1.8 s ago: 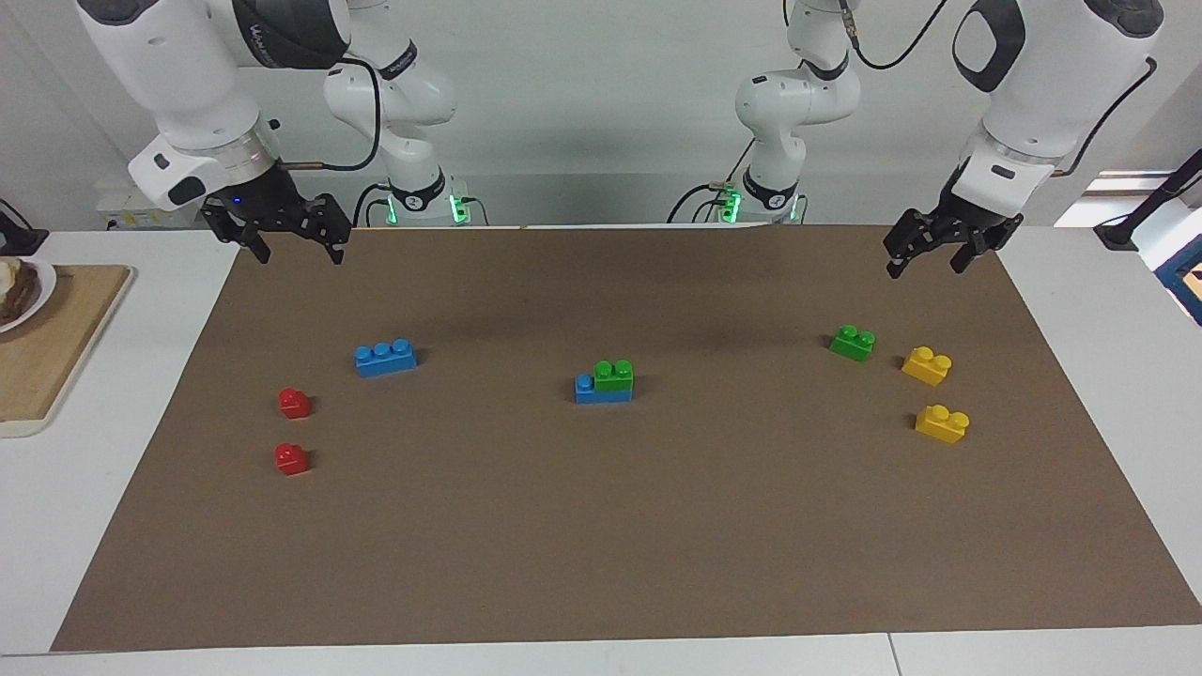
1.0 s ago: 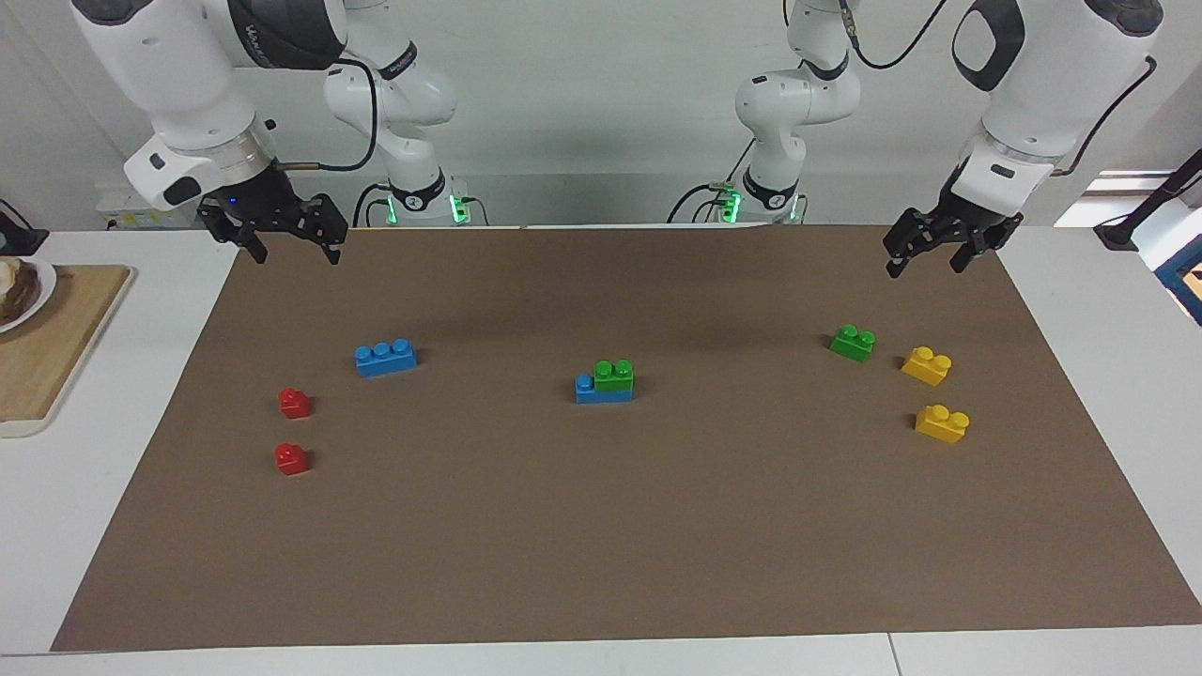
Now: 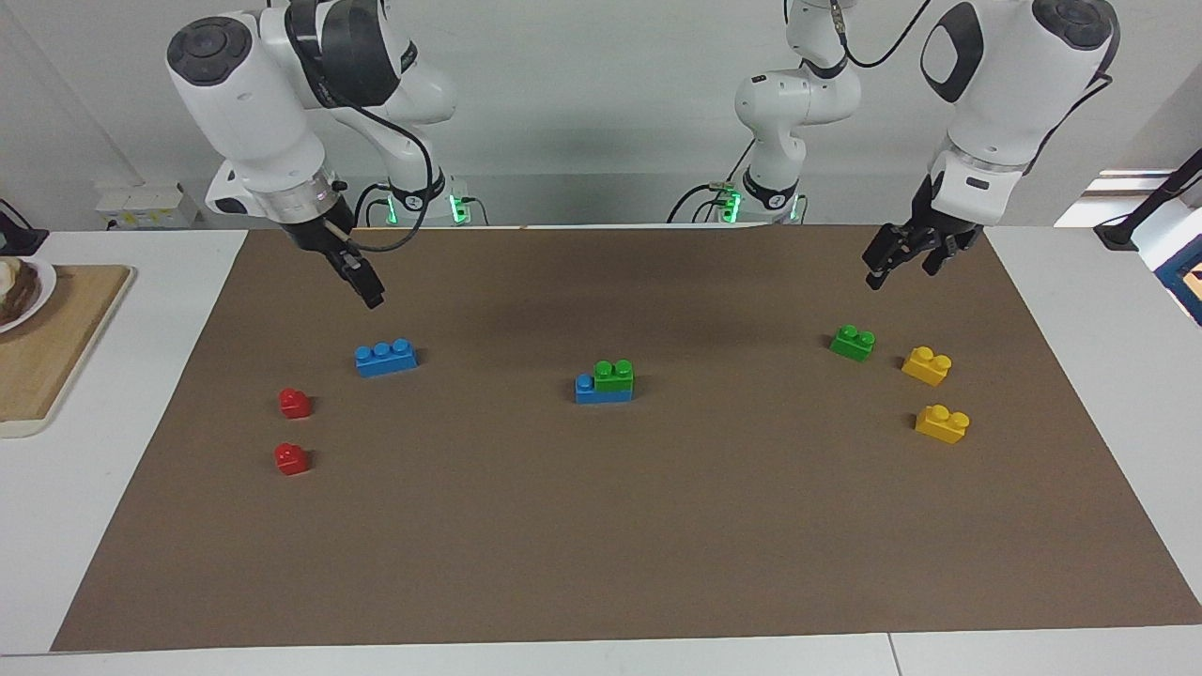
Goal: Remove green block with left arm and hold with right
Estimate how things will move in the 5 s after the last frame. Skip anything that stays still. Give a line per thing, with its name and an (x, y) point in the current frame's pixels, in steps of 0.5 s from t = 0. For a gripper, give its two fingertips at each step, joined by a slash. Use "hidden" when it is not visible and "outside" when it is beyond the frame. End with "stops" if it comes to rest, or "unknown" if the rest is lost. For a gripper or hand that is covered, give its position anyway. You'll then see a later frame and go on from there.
robot's left gripper: (877, 284)/(929, 270) (827, 307)/(853, 275) (777, 317)/(778, 278) (722, 323)/(718, 282) (676, 345)/(666, 303) (655, 368)/(642, 325) (640, 389)/(626, 346) (636, 396)/(621, 353) stops
robot's right gripper: (342, 268)/(374, 302) (396, 300)/(415, 339) (446, 328)/(451, 373) (498, 347)/(500, 392) (532, 355)/(536, 399) (552, 363)/(556, 406) (569, 371)/(574, 411) (574, 372)/(579, 412) (584, 378)/(589, 417) (589, 384)/(594, 418) (589, 395)/(591, 412)

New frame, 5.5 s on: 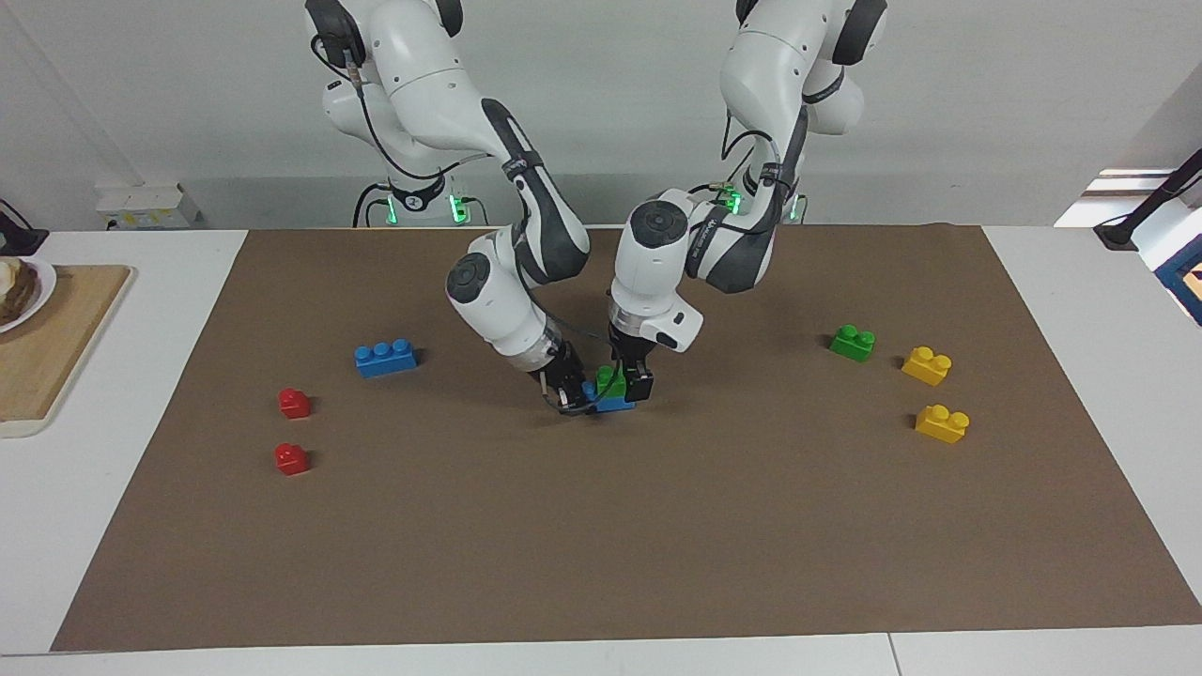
green block: (614, 381) (616, 383) (625, 376) (679, 363) (773, 377) (838, 377) (850, 380) (850, 385) stops
long blue block: (605, 396) (607, 398) (607, 399) (574, 408) (460, 428) (392, 425) (385, 423) stops
robot's left gripper: (631, 401)/(618, 363) (629, 396)/(624, 381) (636, 388)/(630, 372) (687, 374)/(681, 358) (790, 396)/(792, 380) (857, 392)/(864, 378) (859, 398)/(867, 386) (857, 409)/(865, 397) (855, 410)/(866, 397) (851, 416)/(878, 387) (873, 395)/(906, 368)
robot's right gripper: (590, 396)/(591, 412) (590, 399)/(592, 414) (592, 400)/(594, 415) (566, 409)/(568, 424) (441, 433)/(443, 450) (372, 427)/(372, 443) (371, 425)/(371, 442) (371, 427)/(370, 444) (370, 427)/(369, 447) (358, 408)/(353, 453) (322, 361)/(319, 405)

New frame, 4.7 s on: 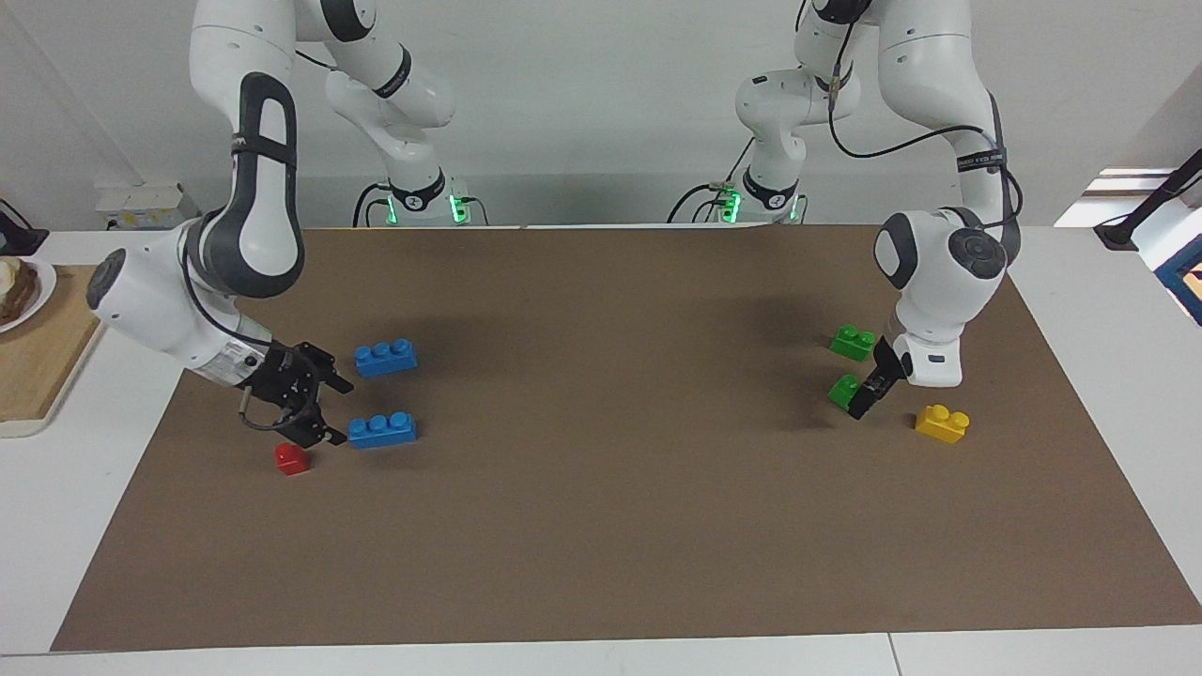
robot's left gripper: (858, 415)/(885, 385) (879, 371)/(919, 348) (896, 306)/(949, 292) (902, 278)/(961, 269) (904, 267)/(965, 260) stops
robot's right gripper: (349, 393)/(343, 440) (309, 337)/(312, 377) (265, 274)/(308, 288) (240, 240)/(305, 238) (251, 244)/(320, 244) (258, 269)/(326, 268) (268, 269)/(337, 267) (270, 270)/(338, 268) (271, 272)/(339, 269) stops

